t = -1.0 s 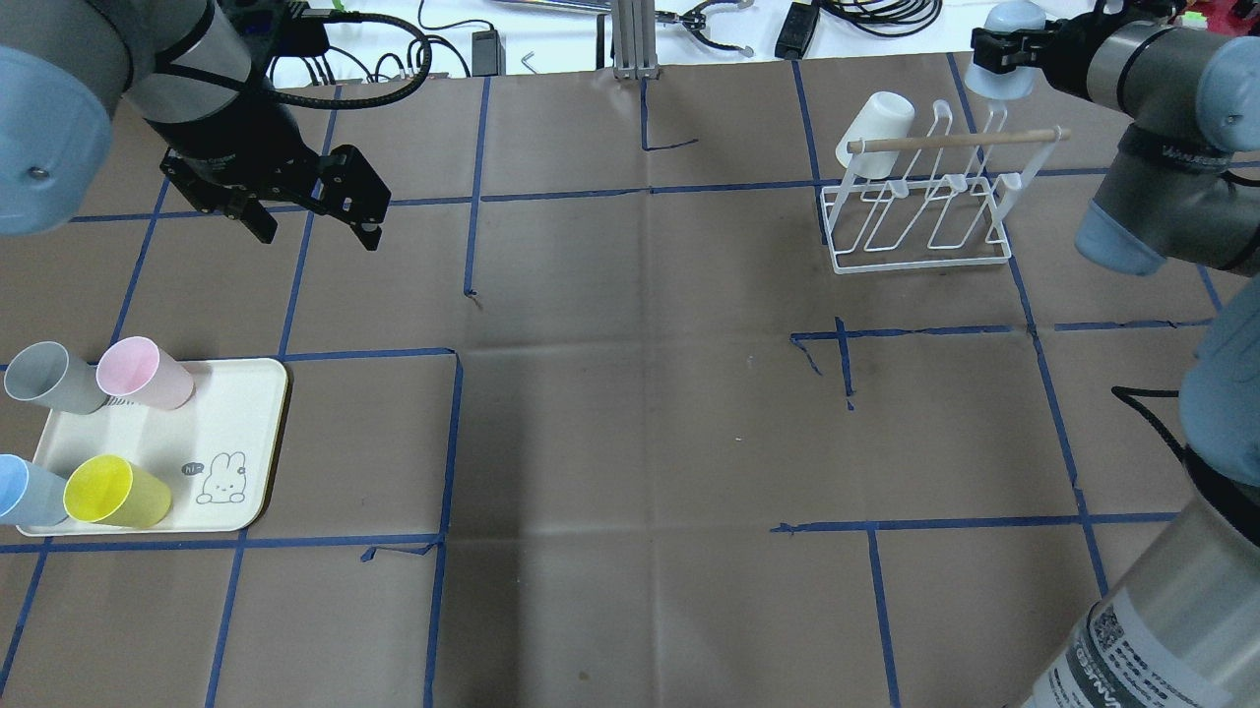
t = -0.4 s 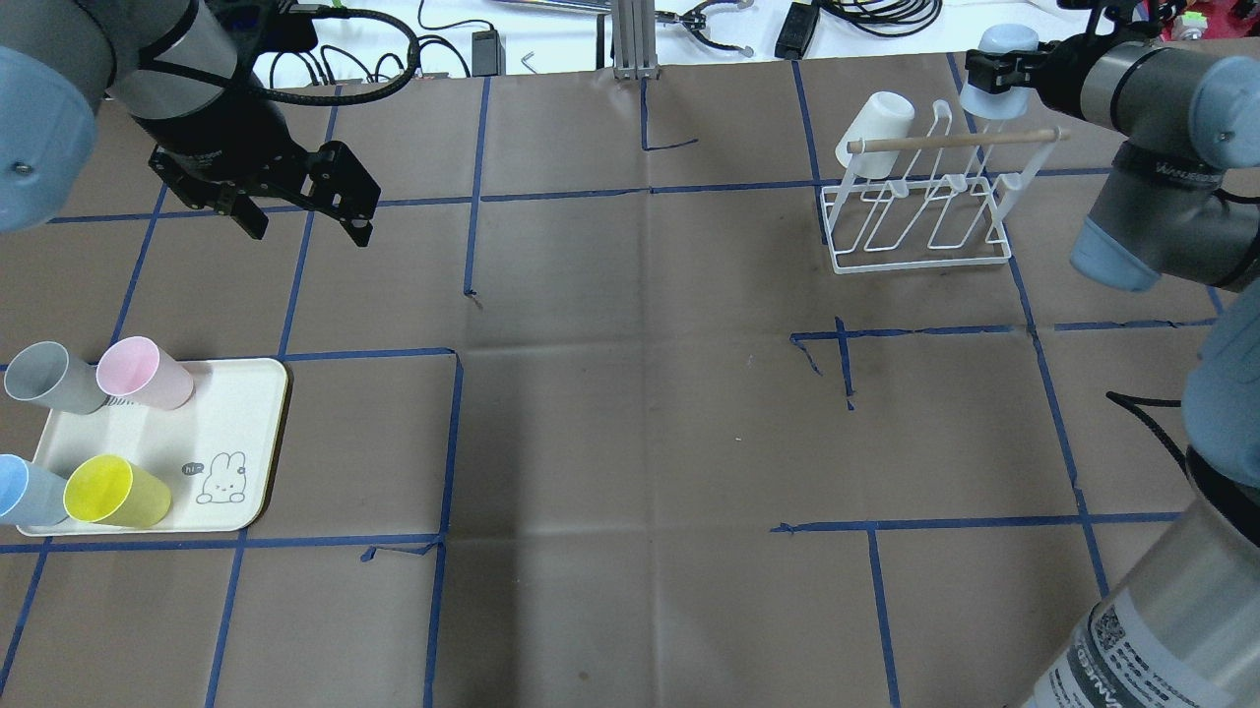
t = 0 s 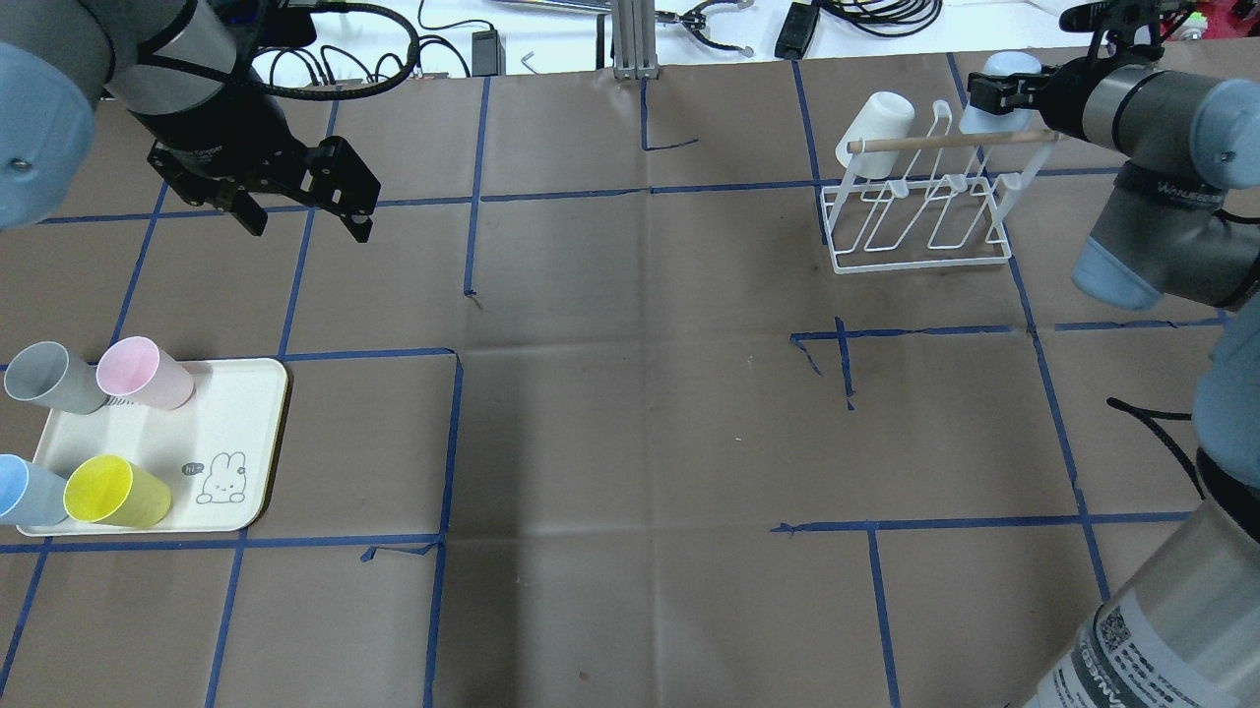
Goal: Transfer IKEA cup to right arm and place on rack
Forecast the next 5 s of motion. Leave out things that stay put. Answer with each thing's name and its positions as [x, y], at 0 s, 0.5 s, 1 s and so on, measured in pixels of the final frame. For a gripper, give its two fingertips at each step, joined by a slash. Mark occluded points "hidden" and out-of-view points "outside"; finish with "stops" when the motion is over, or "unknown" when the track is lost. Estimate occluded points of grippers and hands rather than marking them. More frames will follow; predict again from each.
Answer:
light blue cup: [1000, 98] [984, 128] [982, 132] [982, 132] [982, 132] hidden hidden hidden hidden hidden hidden
robot's right gripper: [975, 76]/[1026, 68] [976, 67]/[1046, 56] [975, 46]/[1048, 37] [957, 52]/[1035, 50] [917, 128]/[1008, 131] [856, 215]/[962, 217] [829, 261]/[937, 258] [840, 264]/[949, 259] stops

